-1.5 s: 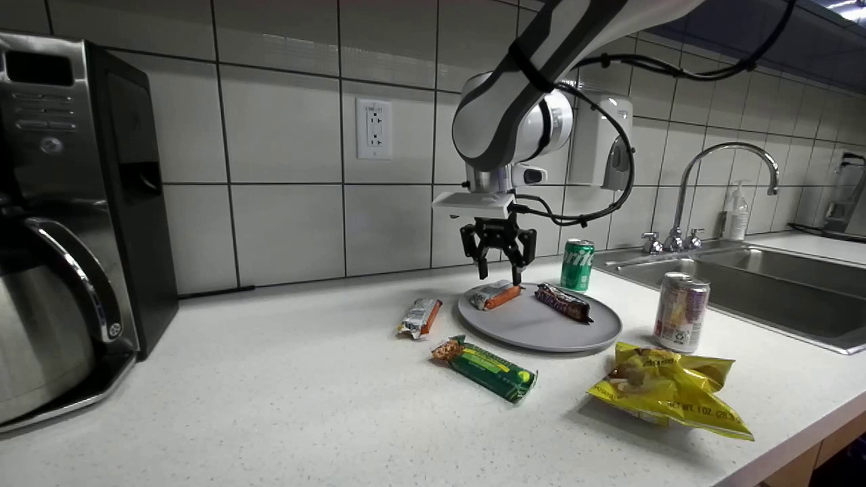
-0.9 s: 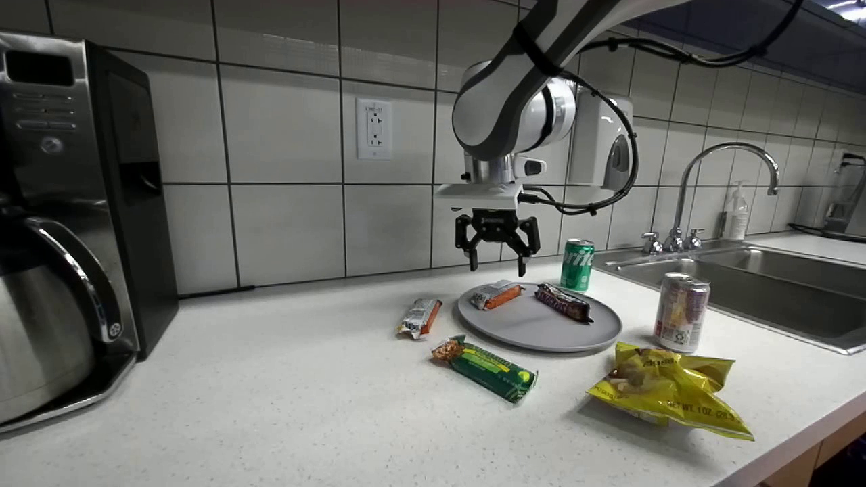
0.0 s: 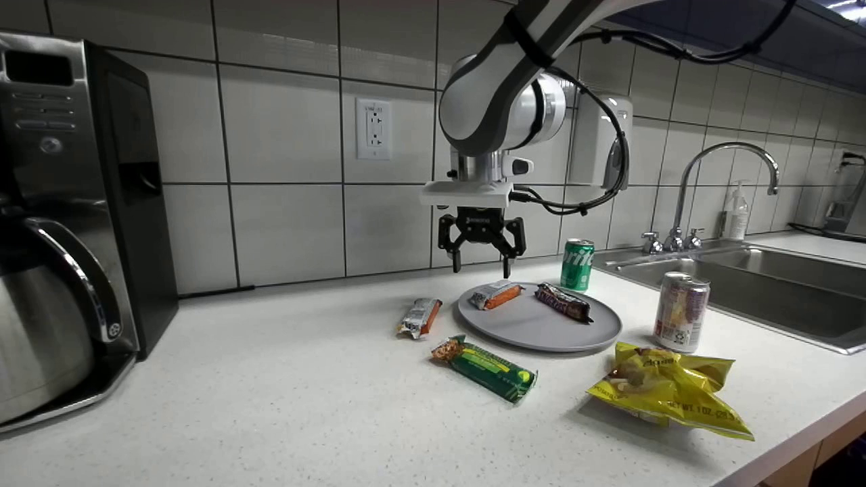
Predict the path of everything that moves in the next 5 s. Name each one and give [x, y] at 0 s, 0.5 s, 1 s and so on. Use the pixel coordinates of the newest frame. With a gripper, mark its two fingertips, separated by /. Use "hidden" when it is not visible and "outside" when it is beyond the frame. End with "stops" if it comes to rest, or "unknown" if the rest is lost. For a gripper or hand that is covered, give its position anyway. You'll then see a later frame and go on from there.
gripper: [505, 276]/[459, 272] [506, 276]/[459, 272] [506, 276]/[459, 272] [506, 276]/[459, 272] [493, 275]/[447, 270] [469, 276]/[421, 269] [455, 287]/[406, 279] [456, 303]/[407, 295] [449, 307]/[399, 299] [445, 314]/[394, 306] [436, 318]/[403, 312]

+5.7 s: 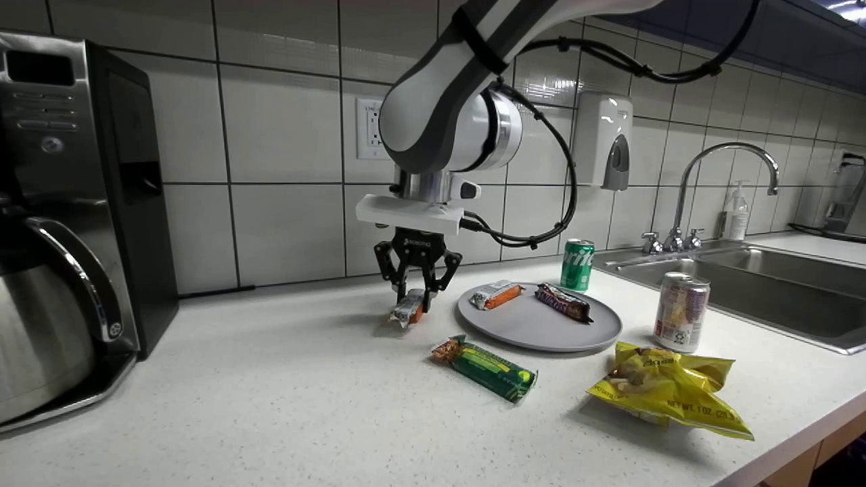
orange and silver snack bar: [409, 308] [413, 291] [436, 281] [459, 281] [479, 288] [499, 295] [512, 297] [517, 308] [522, 316] stops
gripper: [425, 310]/[402, 306] [429, 291]/[407, 287] [454, 281]/[433, 277] [473, 283]/[452, 278] [495, 289]/[474, 283] [511, 297]/[490, 292] [526, 296]/[506, 291] [532, 306]/[511, 301] [537, 302]/[499, 293] [525, 292]/[478, 282] [506, 282]/[454, 274]

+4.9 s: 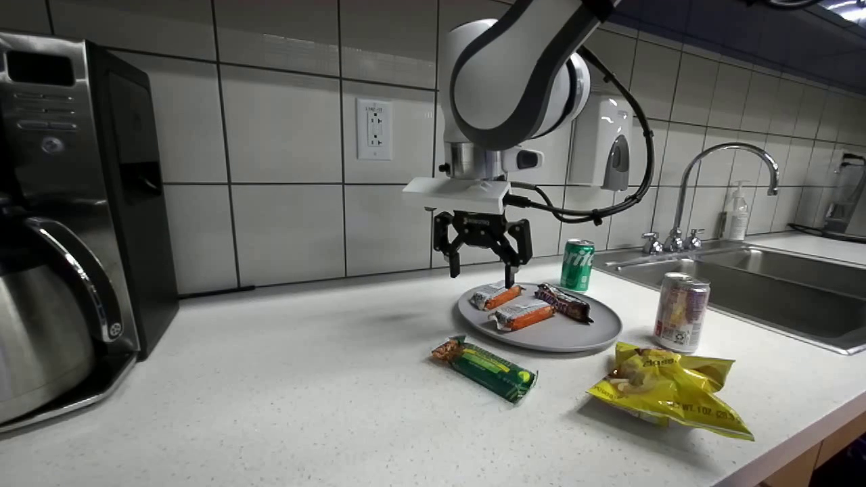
gripper: [508, 284]/[456, 276] [513, 274]/[454, 270] [529, 280]/[467, 281] [526, 298]/[463, 304] [523, 312]/[460, 322] [523, 314]/[461, 326] [523, 317]/[461, 329] [522, 336]/[462, 352] [512, 342]/[457, 362] [507, 349]/[457, 373] [491, 360]/[464, 374]

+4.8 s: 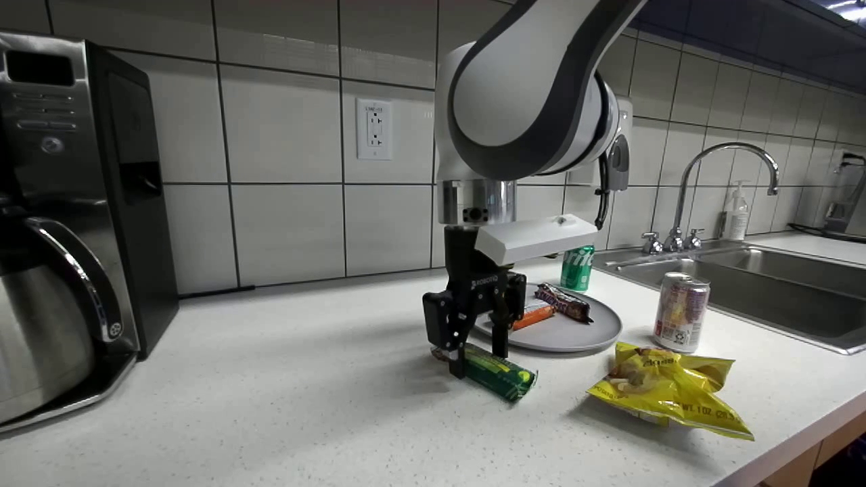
green granola bar: [484, 368] [479, 372] [479, 357] [479, 342] [508, 338] [534, 332] [541, 319] [558, 315] [569, 315] [563, 310] [559, 308]
gripper: [497, 354]/[459, 374] [488, 362]/[467, 373] [477, 351]/[455, 362] [487, 333]/[462, 342] [528, 337]/[502, 345] [543, 326]/[515, 330] [552, 315]/[523, 315] [576, 313]/[547, 312] [586, 314]/[558, 310] [579, 309]/[553, 303] [575, 308]/[549, 302]

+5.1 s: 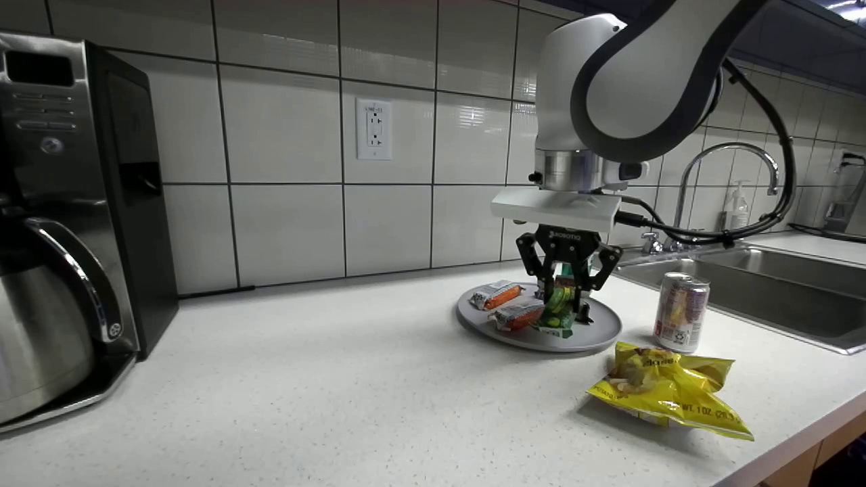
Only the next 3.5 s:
green granola bar: [559, 308] [556, 329] stops
gripper: [575, 308]/[549, 302] [588, 315]/[541, 305] [591, 315]/[530, 303] [573, 303]/[509, 298] [573, 278]/[509, 283] [593, 254]/[532, 265] [629, 244]/[573, 259] [669, 234]/[612, 250]

